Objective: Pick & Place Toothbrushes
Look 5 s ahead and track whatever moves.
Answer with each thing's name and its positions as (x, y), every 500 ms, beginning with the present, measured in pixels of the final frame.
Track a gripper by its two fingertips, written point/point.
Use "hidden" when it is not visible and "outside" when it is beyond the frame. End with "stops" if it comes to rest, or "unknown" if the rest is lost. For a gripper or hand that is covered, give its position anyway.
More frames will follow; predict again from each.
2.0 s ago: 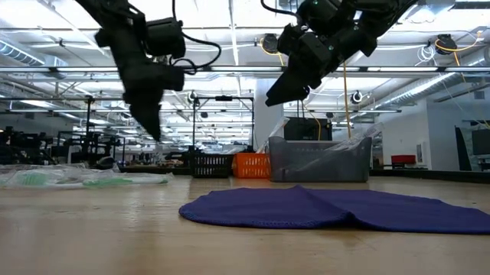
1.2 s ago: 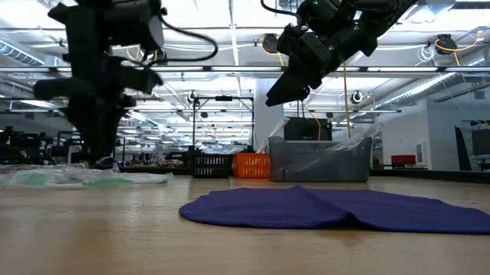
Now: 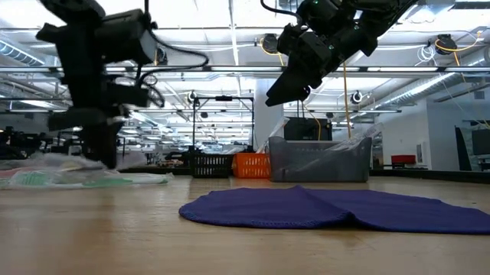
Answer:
wrapped gray toothbrush: (90, 162) (157, 118) (184, 95) (211, 72) (232, 63) (249, 64) (268, 71) (297, 99) (302, 116) (305, 131) (317, 144)
wrapped purple toothbrush: (86, 168) (143, 143) (151, 157) (159, 171) (162, 176) stops
wrapped orange and white toothbrush: (34, 169) (57, 164) (54, 168) (51, 172) stops
robot's left gripper: (114, 169)/(114, 169) (185, 107)/(185, 107) (224, 60)/(224, 60) (238, 41)/(238, 41) (240, 39)/(240, 39) (235, 47)/(238, 45) (215, 56)/(218, 55) (189, 85)/(191, 85) (188, 86)/(190, 86) (184, 93)/(186, 94) (178, 103)/(179, 105)
robot's right gripper: (272, 95)/(271, 103) (262, 82)/(261, 91) (249, 57)/(248, 68) (244, 29)/(243, 41) (243, 30)/(243, 31) (246, 28)/(246, 28) (287, 46)/(287, 47) (319, 74)/(319, 74) (320, 90)/(320, 90) (315, 83)/(316, 85) (314, 67)/(322, 74)

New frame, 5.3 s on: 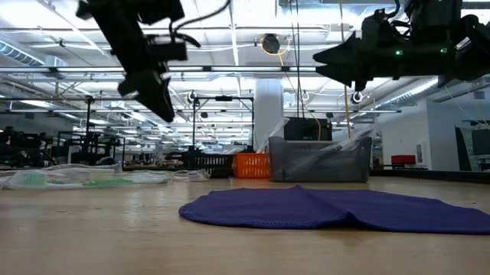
wrapped purple toothbrush: (162, 176) (162, 176) (160, 176) (172, 156) (209, 100) (241, 65) (270, 49) (283, 62) (283, 66) (291, 88) (302, 103)
robot's left gripper: (174, 117)/(172, 122) (162, 163)/(158, 168) (157, 183)/(154, 186) (162, 164)/(162, 164) (220, 86)/(220, 86) (246, 38)/(246, 38) (274, 47)/(274, 47) (284, 58)/(284, 58) (282, 64)/(283, 63) (258, 76)/(259, 75) (235, 83)/(235, 82)
robot's right gripper: (313, 58)/(316, 69) (313, 60)/(315, 72) (313, 64)/(315, 75) (314, 68)/(315, 80) (312, 63)/(312, 75) (304, 44)/(305, 58) (284, 45)/(285, 59) (277, 41)/(279, 52) (278, 52)/(279, 53) (287, 70)/(287, 71) (298, 83)/(298, 84)

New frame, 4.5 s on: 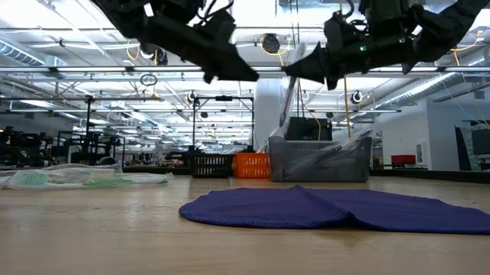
wrapped purple toothbrush: (291, 88) (302, 103) (314, 135) (325, 134) (331, 151) stops
wrapped green and white toothbrush: (92, 181) (92, 181) (92, 181) (92, 181) (92, 181) (92, 181) (92, 181) (97, 175) (129, 142) (214, 63) (229, 59)
robot's left gripper: (258, 76)/(259, 75) (235, 83)/(235, 82) (235, 82)/(235, 80) (230, 88)/(230, 87) (211, 105)/(211, 104) (155, 133)/(156, 132) (115, 163)/(118, 162) (108, 186)/(111, 188) (143, 149)/(144, 149) (231, 44)/(231, 44) (252, 46)/(252, 45)
robot's right gripper: (287, 70)/(287, 71) (298, 83)/(298, 84) (294, 89)/(299, 96) (306, 80)/(316, 84) (319, 93)/(331, 90) (310, 87)/(320, 89) (308, 84)/(317, 85) (308, 84)/(317, 86) (307, 82)/(315, 86) (301, 44)/(300, 60) (270, 25)/(268, 44)

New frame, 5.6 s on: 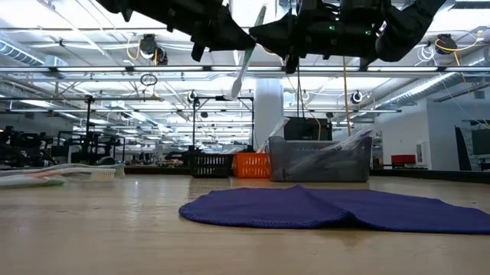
wrapped green and white toothbrush: (248, 53) (252, 63) (232, 95) (213, 126) (214, 129) (216, 134) (218, 143) (225, 153) stops
robot's left gripper: (254, 46)/(254, 45) (237, 56)/(242, 51) (190, 82)/(193, 77) (145, 102)/(147, 100) (117, 122)/(118, 123) (109, 133)/(112, 134) (121, 130)/(123, 130) (121, 130)/(123, 130) (115, 133)/(117, 131) (75, 155)/(78, 157) (72, 172)/(74, 173)
robot's right gripper: (251, 34)/(251, 35) (254, 46)/(254, 47) (233, 80)/(234, 81) (220, 111)/(220, 111) (220, 121)/(221, 122) (220, 121)/(223, 125) (214, 119)/(223, 127) (212, 107)/(221, 112) (201, 101)/(206, 110) (213, 90)/(212, 102) (251, 80)/(252, 88)

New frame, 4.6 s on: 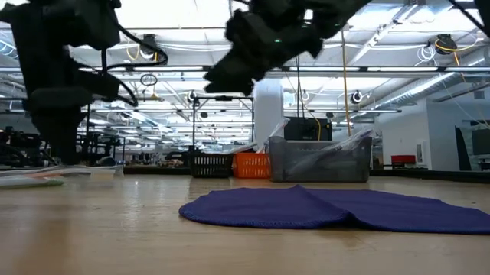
wrapped orange and white toothbrush: (50, 173) (47, 174) (45, 175) (42, 176) (37, 175) (51, 162) (125, 118) (191, 78) (223, 60) (236, 66) (242, 70)
robot's left gripper: (68, 163)/(70, 165) (74, 172)/(75, 172) (81, 172)/(80, 169) (72, 172)/(63, 168) (45, 172)/(29, 171) (54, 191)/(40, 195) (120, 136)/(119, 136) (218, 61)/(218, 61) (241, 38)/(242, 37) (255, 51)/(256, 51) (252, 53)/(255, 52)
robot's right gripper: (215, 88)/(215, 98) (259, 80)/(260, 88) (265, 85)/(266, 92) (265, 85)/(266, 93) (265, 85)/(266, 93) (265, 84)/(266, 92) (265, 84)/(266, 92) (257, 55)/(257, 67) (254, 30)/(255, 42) (248, 30)/(250, 39) (250, 46)/(250, 46)

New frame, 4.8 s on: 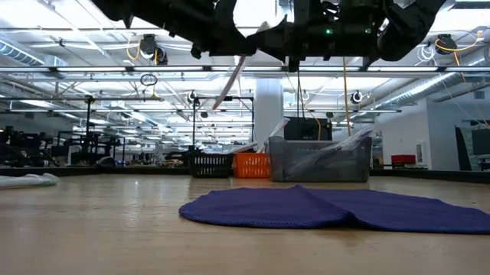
wrapped orange and white toothbrush: (240, 66) (247, 77) (263, 100) (259, 128) (250, 139) (258, 142) (267, 145) stops
robot's left gripper: (253, 51)/(255, 50) (238, 66)/(241, 66) (227, 80)/(231, 81) (228, 77)/(230, 78) (216, 87)/(218, 89) (213, 90)/(215, 91) (183, 82)/(186, 82) (105, 116)/(107, 114) outside/(4, 157) outside outside
robot's right gripper: (249, 43)/(249, 43) (252, 56)/(252, 56) (265, 83)/(265, 84) (264, 106)/(264, 106) (251, 117)/(251, 117) (251, 116)/(256, 119) (250, 101)/(259, 107) (240, 80)/(245, 89) (243, 91)/(246, 100) (249, 101)/(251, 110) (249, 101)/(251, 110)

